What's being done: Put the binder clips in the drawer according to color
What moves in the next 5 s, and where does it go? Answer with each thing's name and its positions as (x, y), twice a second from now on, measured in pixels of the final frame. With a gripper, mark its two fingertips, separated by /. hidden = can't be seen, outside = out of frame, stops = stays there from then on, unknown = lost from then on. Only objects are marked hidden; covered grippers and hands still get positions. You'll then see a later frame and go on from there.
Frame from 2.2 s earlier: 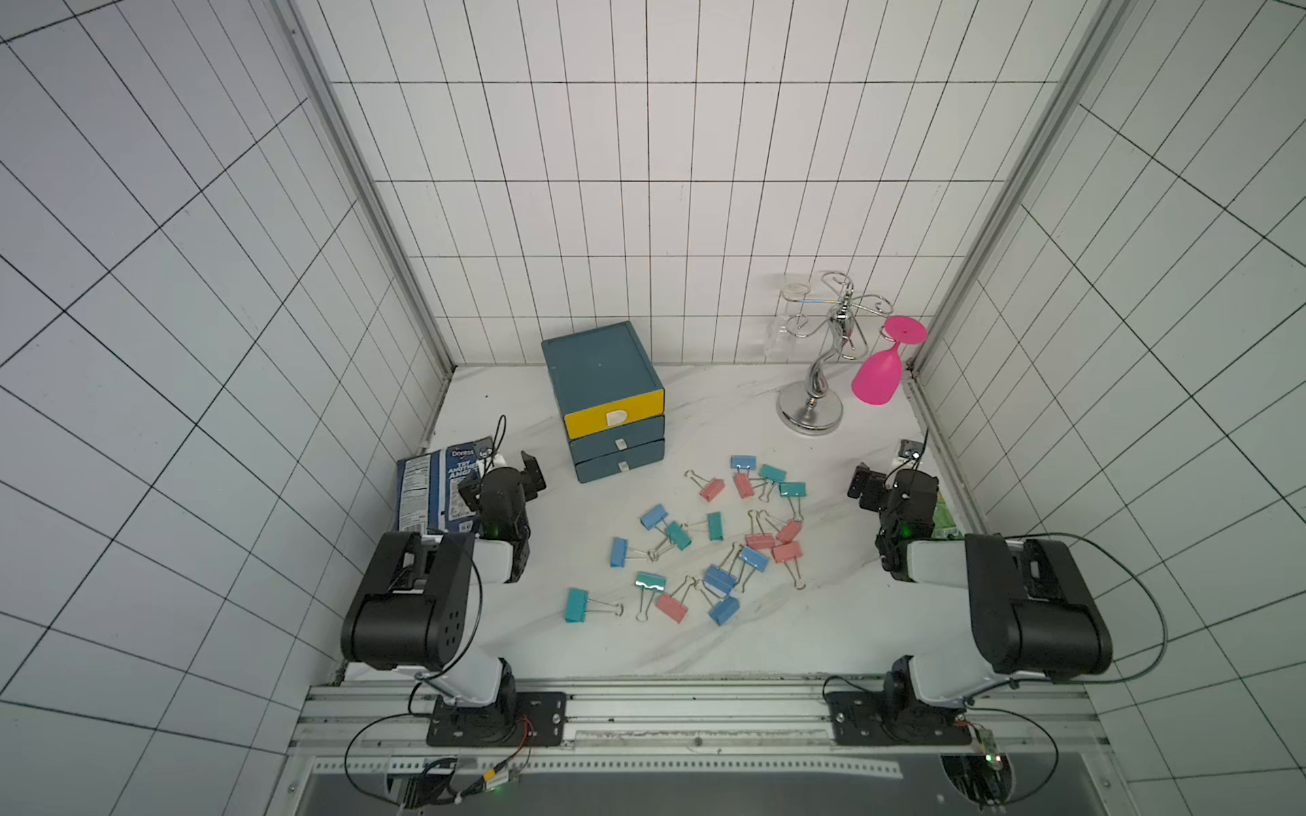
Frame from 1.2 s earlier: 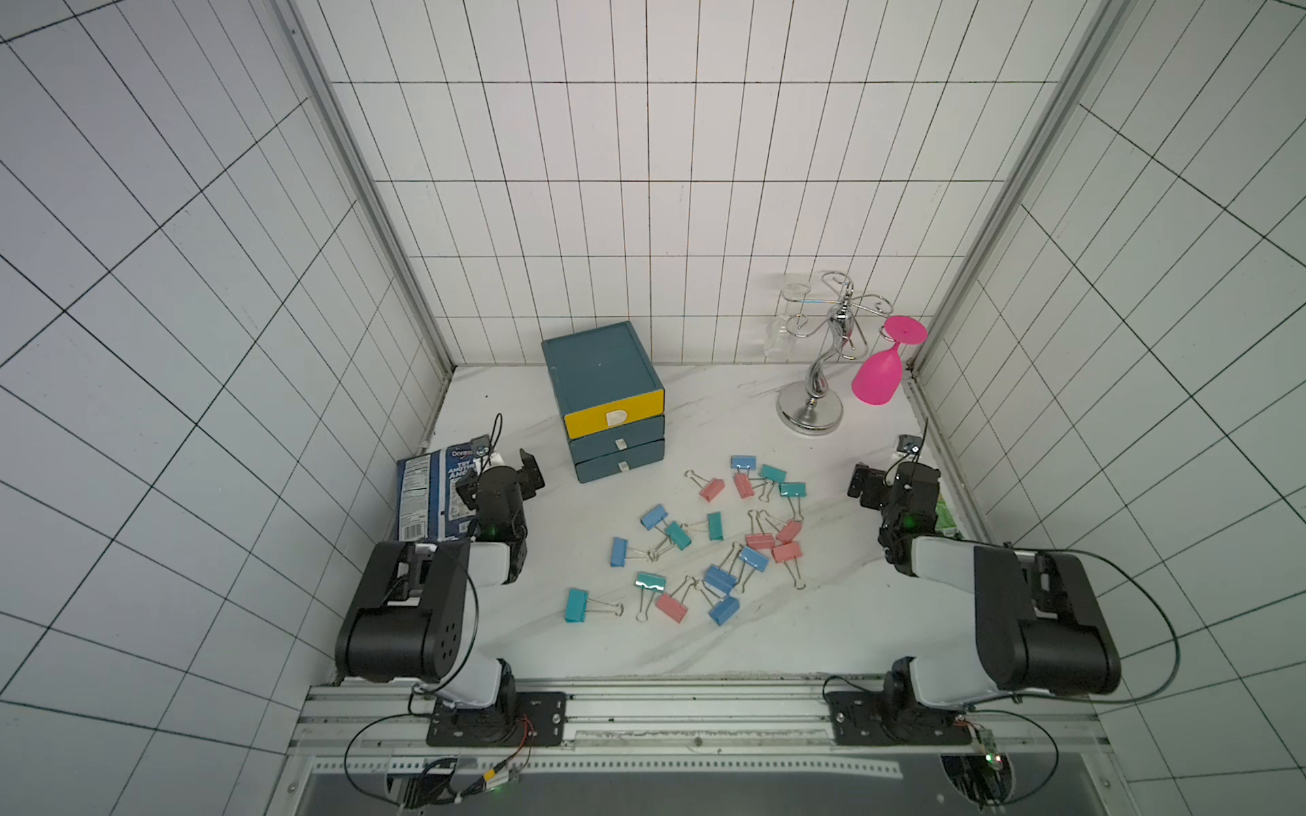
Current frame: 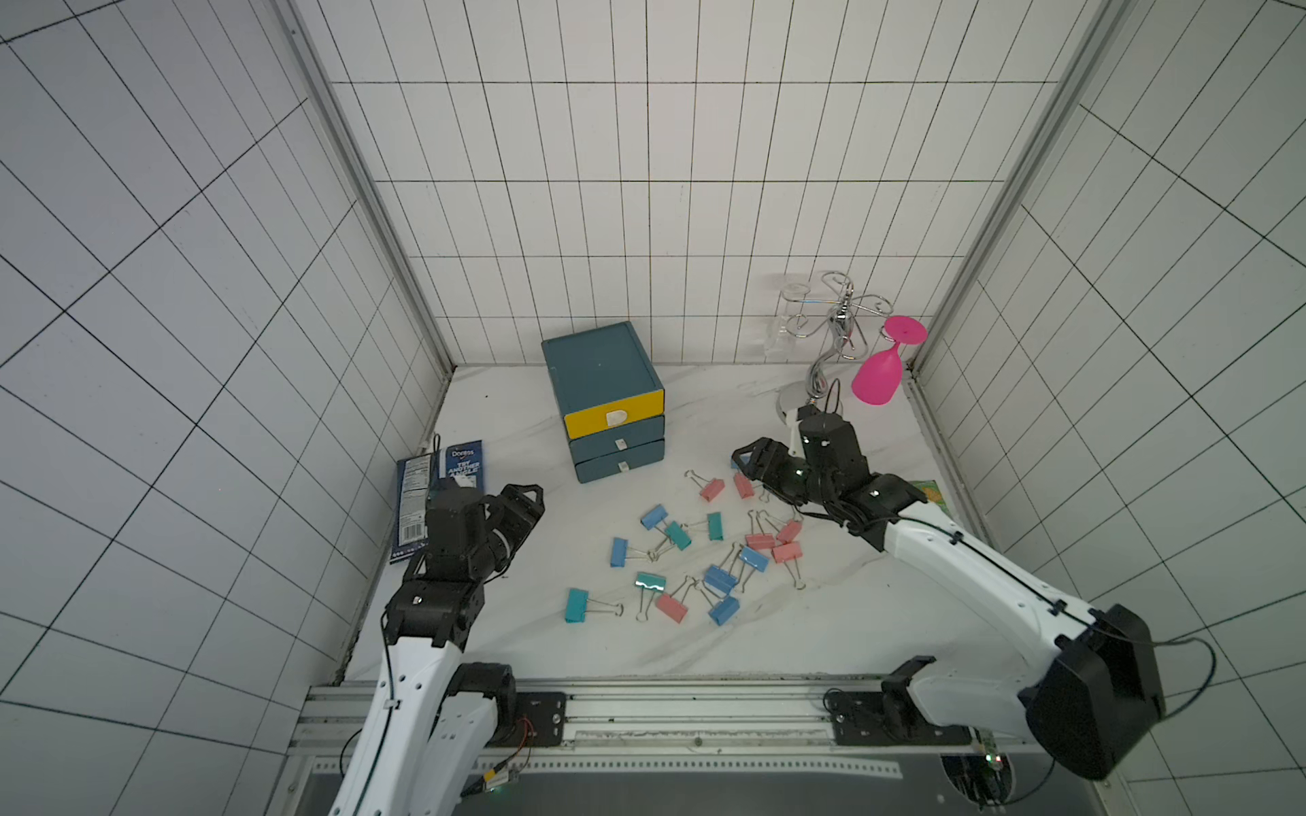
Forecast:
robot's left gripper: (519, 520)/(539, 488) (545, 526)/(560, 494) (539, 528)/(554, 496) (591, 494)/(597, 466) (592, 463)/(591, 437) (607, 447)/(606, 423) (606, 434)/(604, 411) (615, 428)/(613, 405) stops
robot's right gripper: (733, 454)/(757, 470) (639, 432)/(665, 444) (619, 417)/(641, 429) (649, 420)/(672, 433) (720, 411)/(746, 426) (742, 434)/(770, 446) (746, 449)/(773, 460) (754, 445)/(780, 456) (763, 441)/(789, 454) stops

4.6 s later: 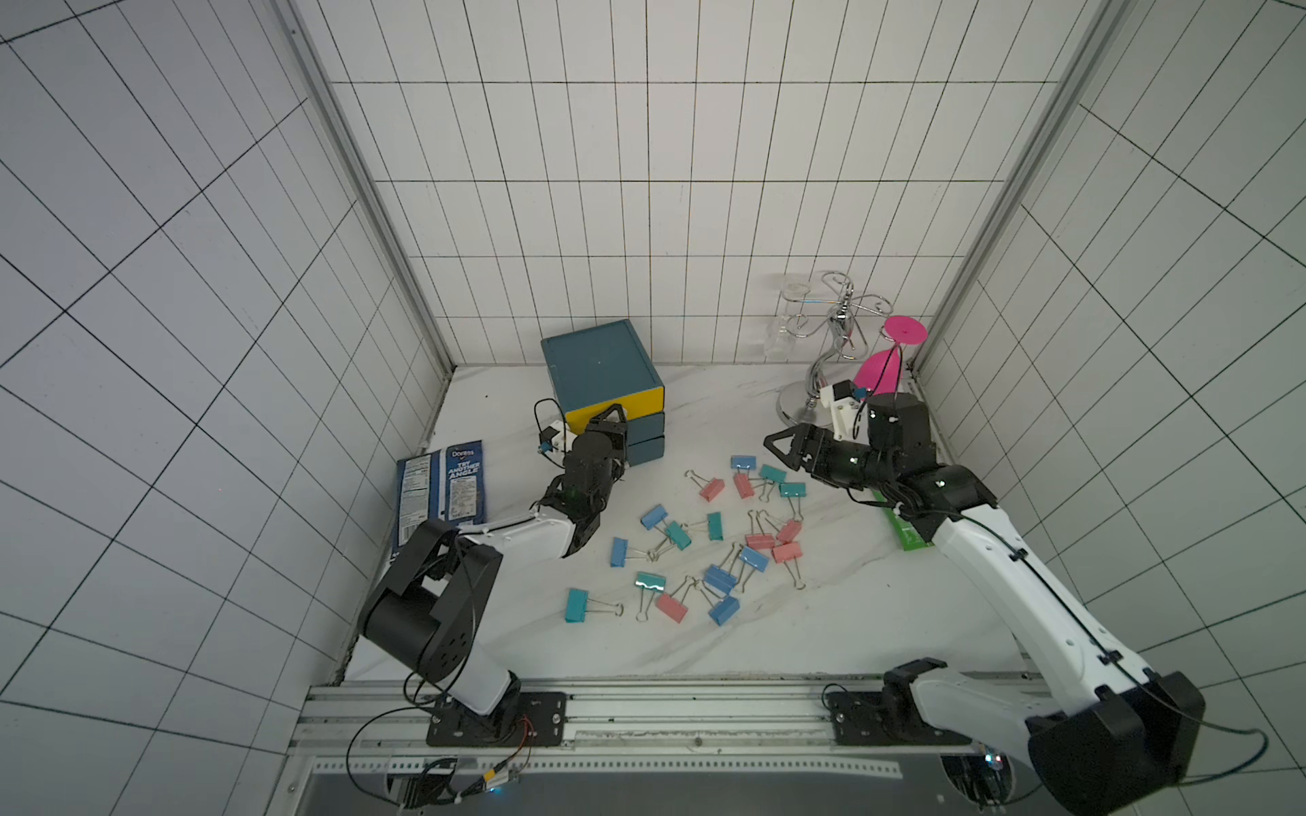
robot's left gripper: (616, 422)/(616, 406) (617, 420)/(616, 407) (620, 432)/(620, 413) (610, 433)/(611, 410) (613, 420)/(613, 400) (613, 415)/(613, 401) (613, 415)/(613, 402) (621, 429)/(622, 416) (636, 452)/(637, 444) (607, 433)/(611, 412) (528, 424)/(551, 391)
robot's right gripper: (766, 440)/(791, 453) (768, 440)/(793, 453) (771, 447)/(796, 460) (774, 448)/(799, 461) (775, 445)/(800, 459) (776, 444)/(800, 458) (777, 445)/(801, 458) (777, 446)/(801, 459) (774, 459)/(797, 472) (769, 450)/(793, 464) (710, 392)/(736, 405)

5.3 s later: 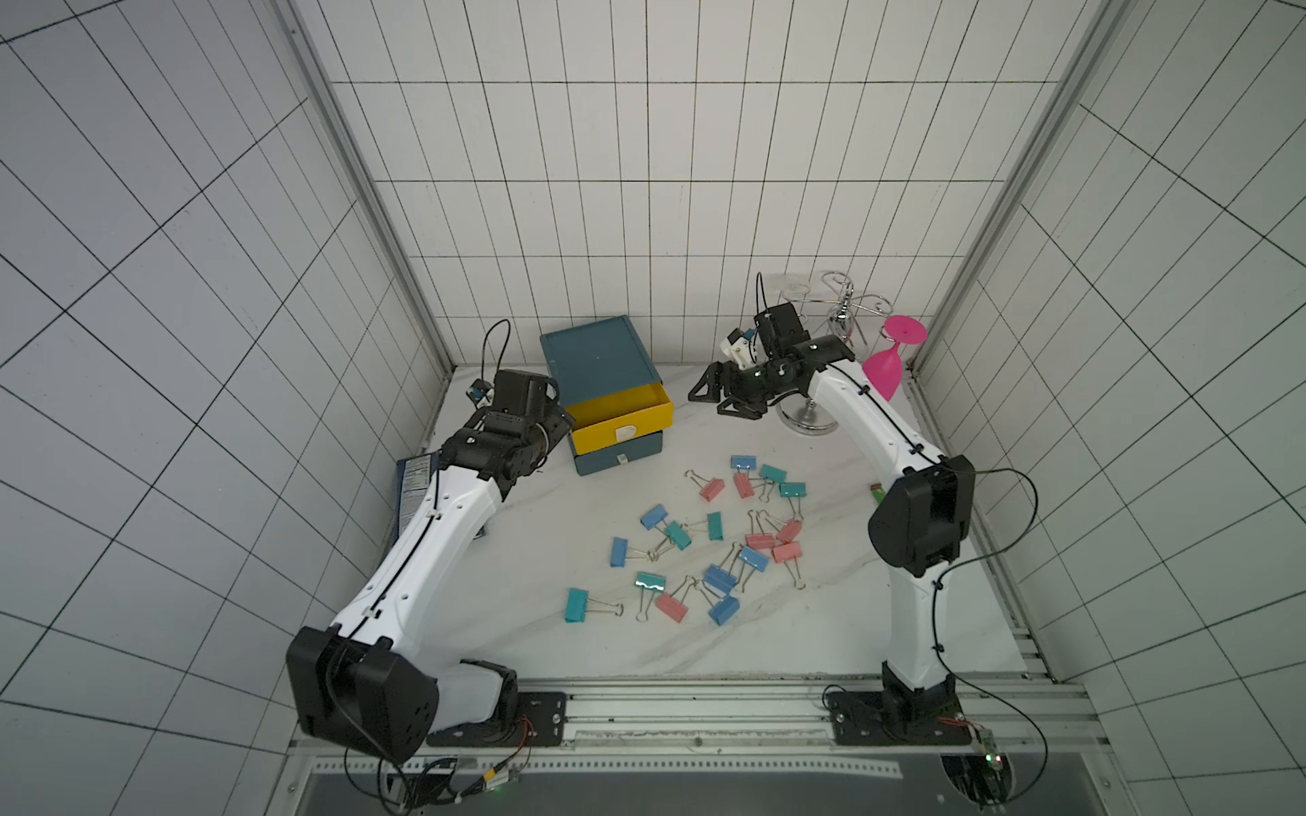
yellow drawer: (612, 402) (612, 402) (612, 402) (612, 402) (616, 410) (621, 418) (625, 427) stops
robot's left gripper: (533, 444)/(559, 413) (542, 438)/(567, 409) (554, 442)/(578, 415) (559, 442)/(581, 420) (565, 446)/(581, 429) (579, 449)/(593, 435) (580, 461)/(593, 446) (553, 469)/(576, 442) (515, 456)/(542, 429) (524, 553)/(550, 525) (540, 567)/(564, 538)
robot's right gripper: (689, 396)/(716, 409) (658, 391)/(686, 401) (659, 394)/(687, 402) (660, 397)/(685, 405) (655, 412)/(679, 418) (659, 418)/(680, 423) (661, 433)/(681, 436) (667, 428)/(701, 434) (729, 439)/(764, 445) (775, 539)/(814, 545) (779, 557)/(819, 562)

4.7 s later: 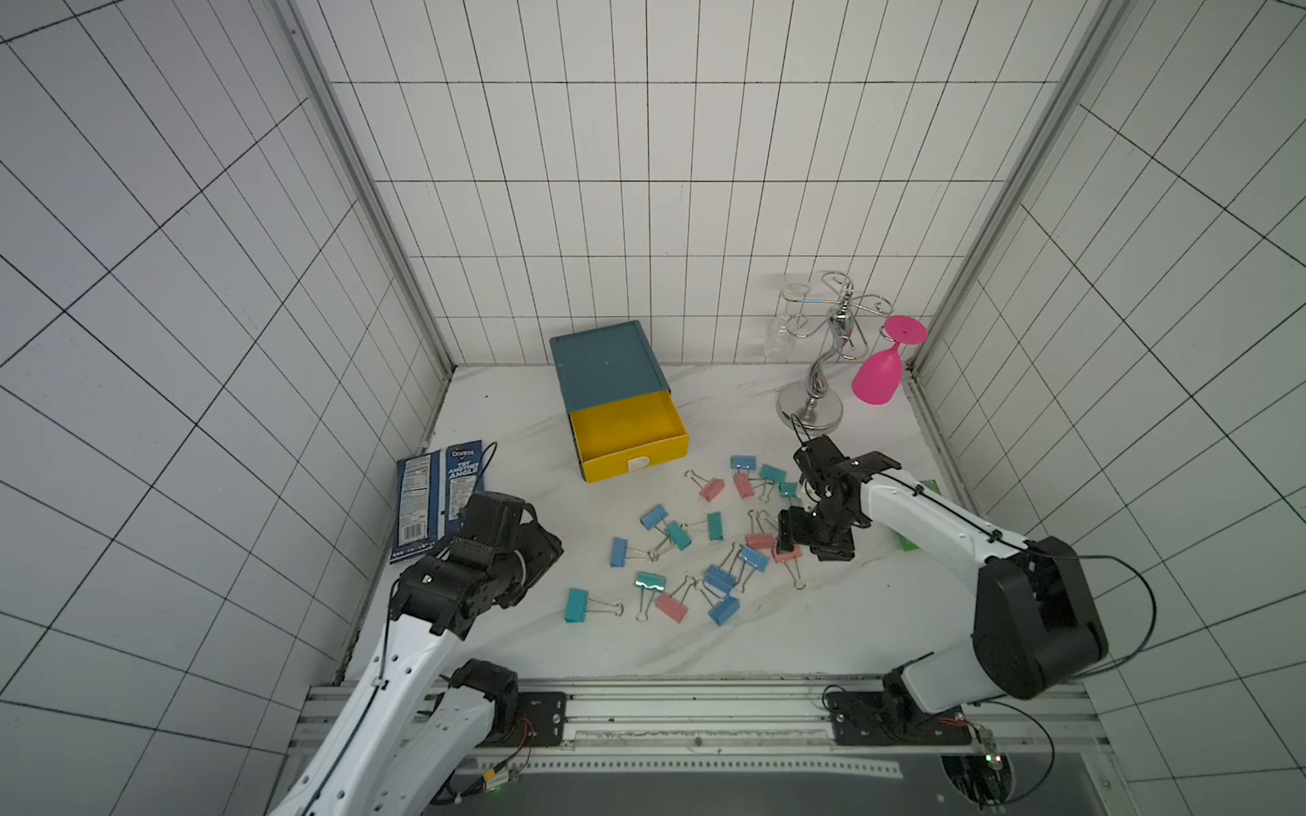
pink binder clip: (790, 559) (790, 559) (790, 559) (789, 560) (788, 556) (770, 493) (709, 421) (662, 397) (637, 418) stops
robot's left gripper: (533, 570)/(558, 541) (544, 563)/(568, 534) (547, 559)/(571, 529) (547, 559)/(571, 529) (546, 550)/(569, 520) (546, 478)/(569, 449) (591, 422)/(606, 394) (587, 416)/(599, 388) (581, 419)/(593, 391) (587, 458)/(613, 438) (597, 556)/(629, 538)
robot's right gripper: (778, 551)/(817, 558) (778, 557)/(818, 560) (769, 551)/(807, 549) (767, 554)/(800, 550) (770, 551)/(795, 548) (759, 485)/(785, 484) (698, 394)/(720, 402) (646, 370)/(666, 380) (640, 365)/(670, 377) (732, 415)/(768, 423) (801, 501)/(829, 512)

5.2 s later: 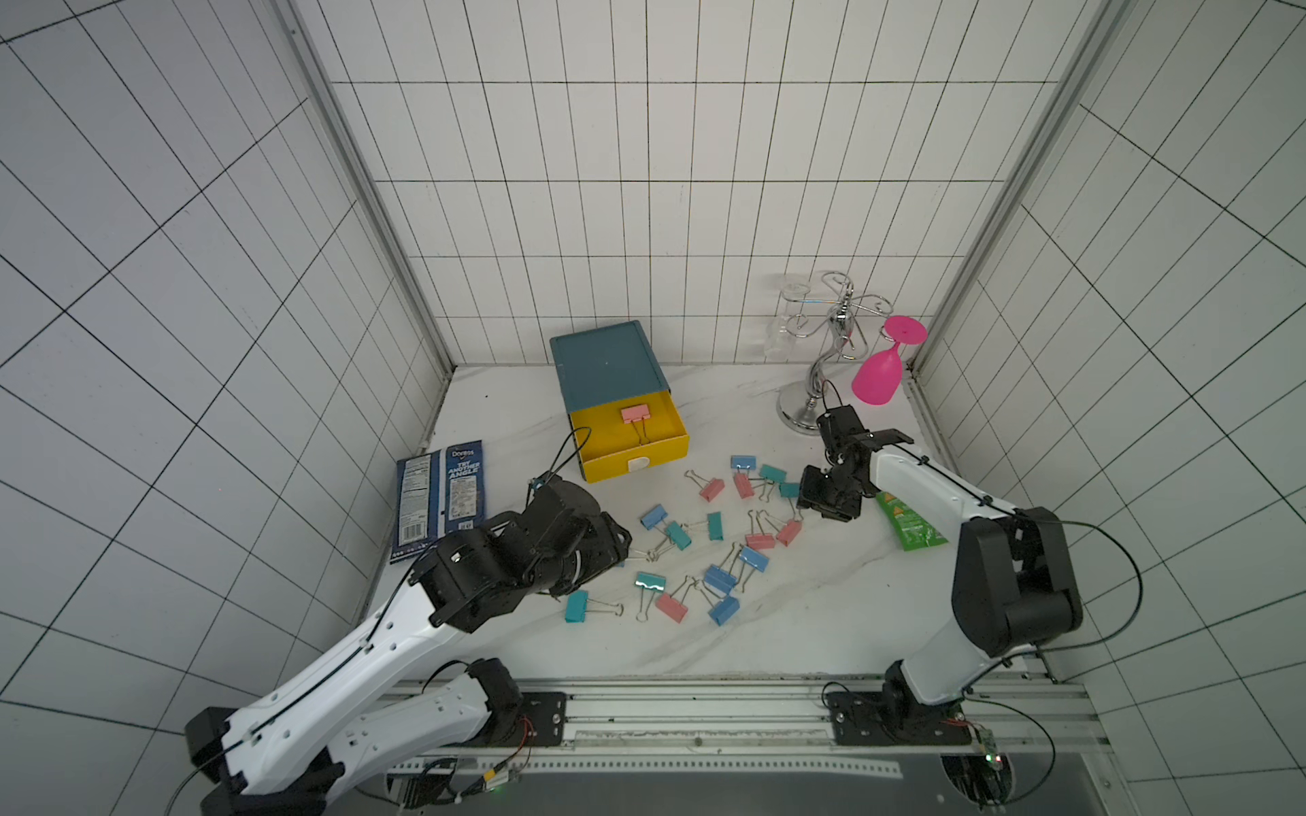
pink binder clip: (784, 528) (784, 528) (784, 528) (786, 543) (788, 563) (784, 575) (784, 575) (784, 575) (784, 575) hidden hidden
robot's left gripper: (598, 557)/(629, 537) (591, 557)/(620, 537) (577, 543)/(608, 524) (568, 539)/(598, 519) (575, 540)/(606, 521) (577, 539)/(607, 520) (563, 557)/(593, 537) (553, 576)/(584, 554) (551, 579)/(583, 555) (555, 551)/(584, 523) (567, 494)/(584, 463)
robot's right gripper: (798, 505)/(822, 514) (789, 503)/(804, 509) (787, 517)/(802, 522) (790, 533)/(804, 538) (792, 557)/(810, 565) (779, 568)/(813, 578) (768, 583)/(807, 587) (768, 582)/(804, 585) (771, 581)/(799, 584) (762, 516)/(791, 519) (702, 437)/(728, 439)

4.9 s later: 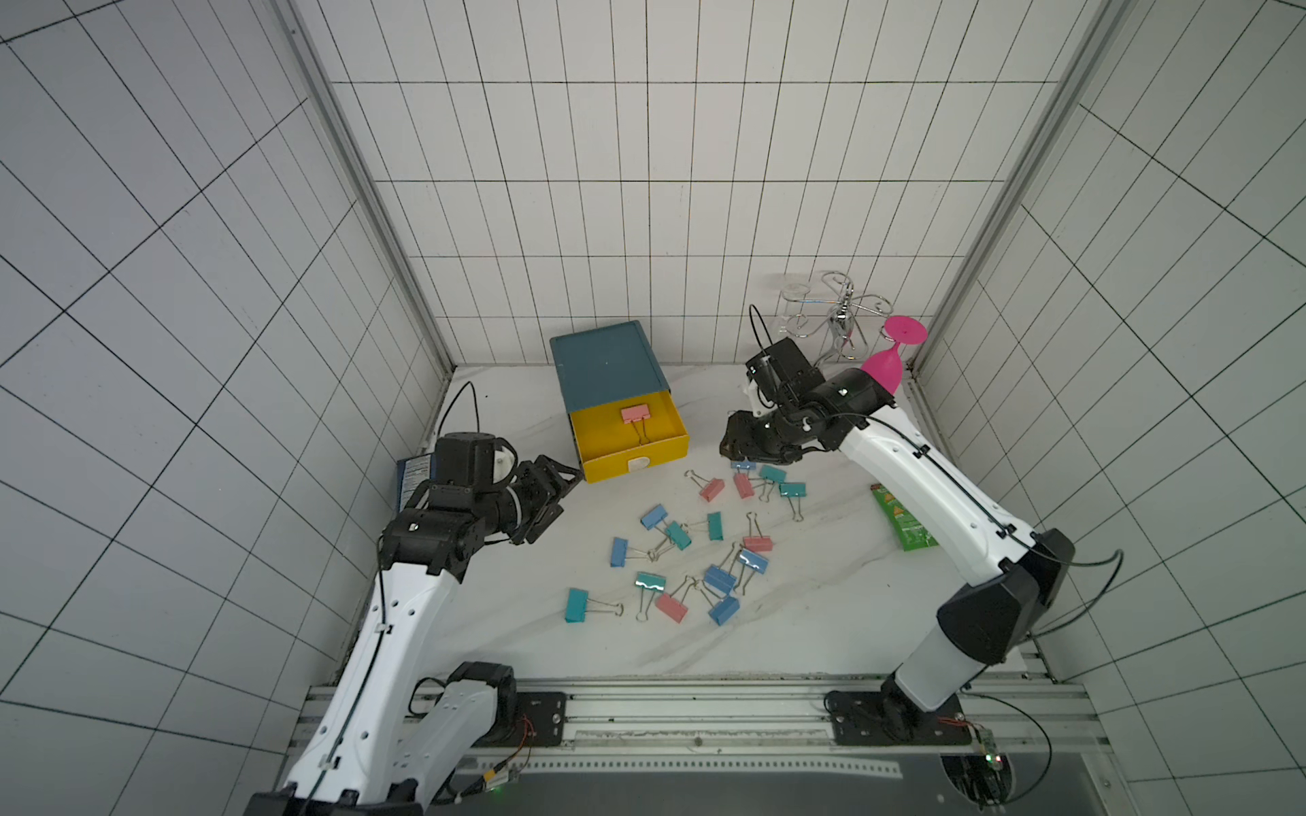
robot's left gripper: (561, 506)/(582, 475) (570, 484)/(585, 452) (564, 492)/(578, 460) (558, 496)/(575, 464) (559, 506)/(580, 478) (562, 564)/(587, 538) (563, 579)/(588, 551) (560, 582)/(585, 554) stops
robot's right gripper: (722, 450)/(749, 453) (647, 413)/(672, 414) (604, 425)/(633, 424) (610, 422)/(644, 420) (683, 458)/(717, 454) (736, 516)/(771, 515) (758, 530)/(795, 534) (755, 548)/(792, 552) (728, 548)/(761, 553) (713, 559)/(747, 562) (735, 537)/(773, 535)

